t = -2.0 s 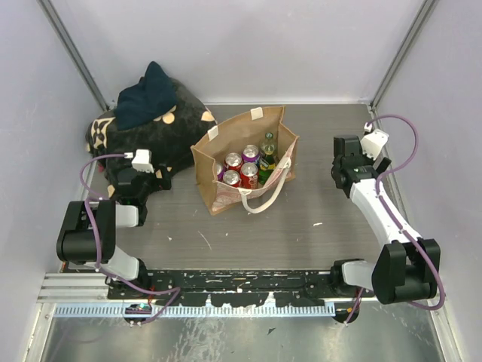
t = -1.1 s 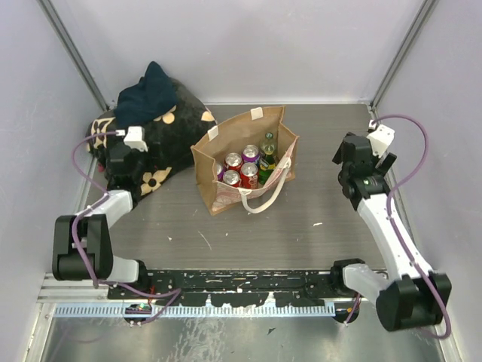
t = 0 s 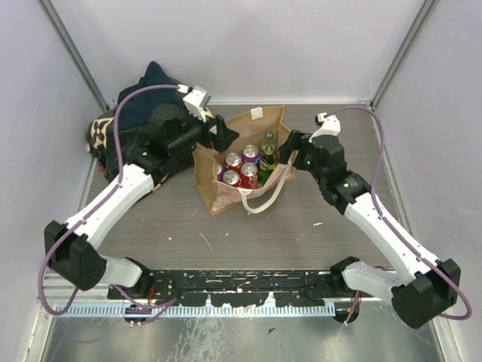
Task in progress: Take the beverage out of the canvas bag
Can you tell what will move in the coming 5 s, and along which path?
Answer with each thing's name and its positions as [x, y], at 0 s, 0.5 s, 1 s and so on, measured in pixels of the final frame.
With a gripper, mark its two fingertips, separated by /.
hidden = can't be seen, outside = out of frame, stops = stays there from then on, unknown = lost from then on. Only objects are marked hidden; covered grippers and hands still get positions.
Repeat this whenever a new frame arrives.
robot's left gripper: [218, 122]/[239, 133] [240, 129]/[259, 141] [250, 133]/[268, 146] [255, 138]/[272, 150] [255, 139]/[270, 151] [260, 132]/[273, 142] [259, 128]/[272, 139] [260, 135]/[270, 143] [266, 136]/[273, 141] [268, 136]/[271, 138] [267, 131]/[270, 134]
robot's right gripper: [281, 148]/[305, 151] [286, 155]/[295, 156] [293, 163]/[293, 163] [291, 168]/[292, 168] [295, 169]/[295, 169] [299, 170]/[300, 170] [300, 171]/[301, 171] [300, 171]/[301, 171] [300, 171]/[300, 171] stops

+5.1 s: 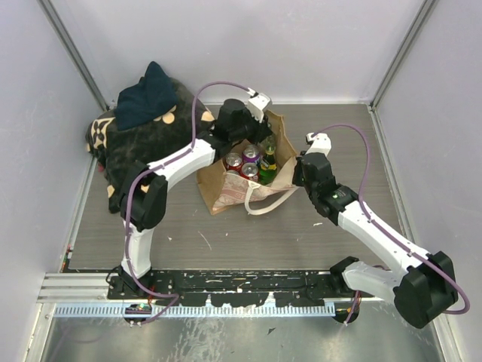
clear glass bottle: [267, 140] [262, 125] [250, 127] [260, 180] [274, 223] [277, 224] [283, 221] stops
robot's left gripper: [266, 126]/[270, 129] [258, 99]/[262, 103] [244, 106]/[248, 111] [260, 161]/[262, 167] [279, 211]/[280, 217] [285, 210]/[287, 215] [288, 206]/[291, 218] [288, 192]/[294, 219] [286, 143]/[299, 173] [271, 135]/[287, 156] [265, 131]/[282, 148]

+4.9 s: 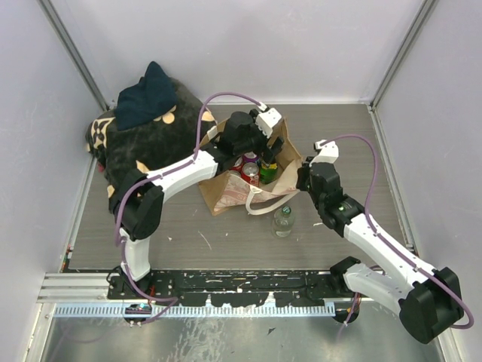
green glass bottle: [267, 165] [267, 165] [267, 165] [266, 157] [255, 137] [239, 170] [235, 216] [252, 222] [256, 226] stops
robot's left gripper: [265, 130]/[281, 148] [267, 136]/[282, 152] [272, 148]/[277, 153] [271, 138]/[276, 143] [259, 113]/[264, 119] [227, 137]/[232, 144] [238, 194]/[242, 200] [258, 200]/[262, 207] [264, 202]/[270, 217] [262, 183]/[273, 208] [244, 145]/[262, 170]
robot's right gripper: [299, 171]/[299, 171] [298, 169]/[299, 169] [297, 168]/[298, 168] [298, 168]/[298, 168] [296, 166]/[296, 166] [293, 163]/[293, 163] [297, 164]/[298, 164] [298, 164]/[299, 165] [299, 166]/[301, 166] [296, 158]/[311, 159] [276, 156]/[282, 155]

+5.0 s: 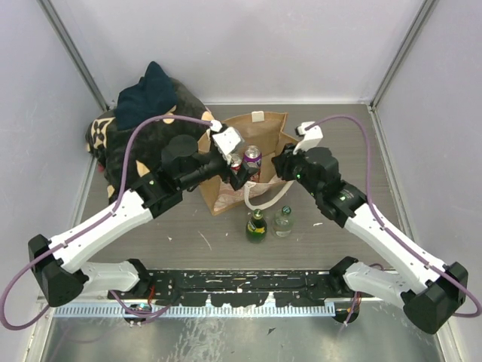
robot's left gripper: [241, 143]/[259, 168] [232, 125]/[253, 144] [249, 113]/[267, 129] [249, 127]/[266, 142] [244, 143]/[260, 158] [244, 144]/[259, 159] [245, 145]/[260, 160] [245, 143]/[260, 157] [244, 143]/[261, 156] [245, 145]/[263, 157] [248, 150]/[265, 162]
robot's right gripper: [272, 159]/[278, 158] [247, 191]/[251, 189] [248, 192]/[252, 190] [256, 183]/[268, 179] [267, 184]/[281, 180] [268, 193]/[280, 190] [266, 193]/[278, 189] [266, 191]/[278, 188] [268, 191]/[281, 188] stops

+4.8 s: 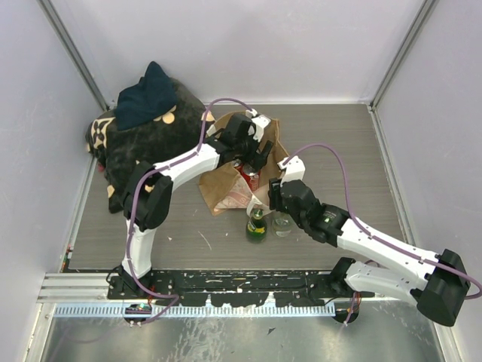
purple soda can: hidden hidden [253, 152] [255, 139] [263, 124] [281, 134] [296, 163] [311, 193] [311, 205] stops
robot's left gripper: [247, 150]/[265, 162] [250, 150]/[263, 158] [249, 147]/[262, 156] [250, 121]/[264, 132] [252, 100]/[266, 114] [290, 120]/[300, 138] [322, 151]/[328, 169] [318, 177]/[324, 194] [315, 191]/[321, 206] [313, 190]/[321, 211] [314, 164]/[324, 189]
robot's right gripper: [269, 192]/[282, 189] [270, 191]/[283, 188] [271, 191]/[284, 188] [274, 184]/[287, 182] [293, 149]/[317, 150] [353, 143]/[374, 159] [348, 133]/[372, 147] [389, 128]/[411, 146] [409, 112]/[430, 127] [377, 116]/[401, 127] [368, 115]/[392, 126]

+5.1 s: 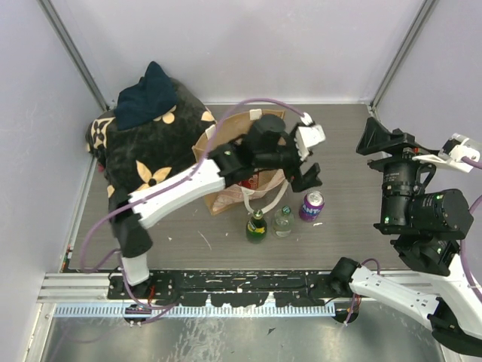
tan canvas bag: [245, 161] [245, 161] [245, 161] [245, 160] [247, 156] [249, 150] [249, 149] [250, 150] [250, 152] [251, 155] [251, 156]
red soda can: hidden hidden [233, 164] [233, 164] [236, 161] [240, 155] [241, 152] [241, 152] [241, 152] [241, 152] hidden
red soda can: hidden [232, 182] [232, 182] [232, 182] [232, 177] [231, 170] [231, 167] [232, 167] [232, 168] stops
purple soda can: hidden hidden [219, 173] [219, 173] [221, 166] [223, 157] [224, 152] [224, 152] [224, 152] hidden hidden
robot's left gripper: [312, 156]/[322, 183] [236, 141]/[259, 161] [175, 137]/[205, 138] [186, 143]/[211, 140] [212, 129]/[212, 129] [221, 108]/[222, 108] [199, 109]/[220, 108] [211, 134]/[232, 136] [214, 163]/[217, 163] [228, 171]/[231, 171] [226, 168]/[229, 168]
robot's right gripper: [367, 115]/[392, 126] [305, 123]/[331, 127] [271, 142]/[300, 140] [262, 145]/[291, 142] [266, 142]/[293, 140] [267, 140]/[292, 139] [258, 139]/[282, 137] [261, 143]/[286, 140] [262, 150]/[282, 146] [249, 161]/[266, 155] [227, 160]/[245, 150]

